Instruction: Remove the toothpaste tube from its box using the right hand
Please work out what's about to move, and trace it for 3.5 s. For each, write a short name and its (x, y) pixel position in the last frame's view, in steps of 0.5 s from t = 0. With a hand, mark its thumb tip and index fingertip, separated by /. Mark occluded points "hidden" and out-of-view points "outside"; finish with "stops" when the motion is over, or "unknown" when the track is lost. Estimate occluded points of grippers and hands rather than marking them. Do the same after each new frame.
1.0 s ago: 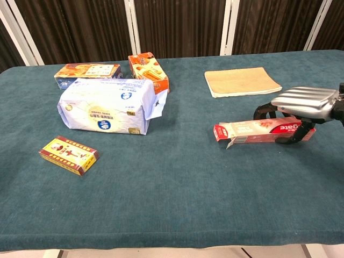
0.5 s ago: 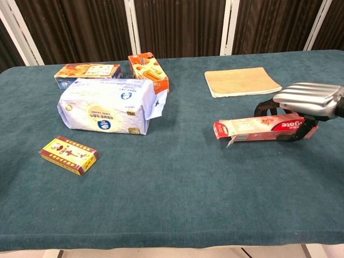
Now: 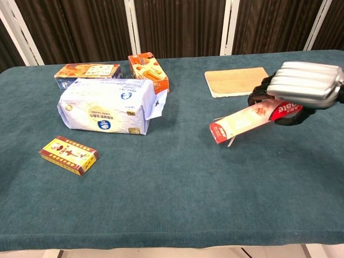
red Colgate toothpaste box: (261, 117) (257, 102) (249, 92) (279, 55) (288, 81) (284, 107) (281, 116) (281, 116)
pink and white toothpaste tube: hidden (237, 114) (215, 120) (216, 134) stops
right robot hand: (275, 122)/(250, 106) (278, 95)/(247, 84) (273, 84)/(241, 73) (302, 56)/(270, 41) (296, 94)/(274, 70) (289, 118)/(273, 93) (291, 124)/(269, 90) (300, 115)/(275, 65)

